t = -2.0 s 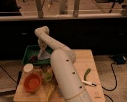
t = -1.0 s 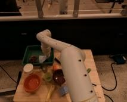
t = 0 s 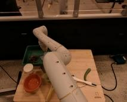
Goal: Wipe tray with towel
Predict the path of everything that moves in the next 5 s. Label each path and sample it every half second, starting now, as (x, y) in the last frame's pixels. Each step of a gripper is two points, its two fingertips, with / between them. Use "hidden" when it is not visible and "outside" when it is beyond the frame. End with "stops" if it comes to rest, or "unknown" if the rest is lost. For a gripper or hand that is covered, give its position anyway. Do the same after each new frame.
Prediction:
robot's right gripper: (46, 52)/(45, 52) (44, 56)/(43, 56) (49, 59)/(48, 59) (52, 55)/(51, 54) (46, 54)/(45, 54) (40, 57)/(39, 56) (45, 57)/(45, 57) (49, 54)/(49, 54) (43, 54)/(43, 53) (43, 58)/(42, 57) (49, 55)/(48, 55)

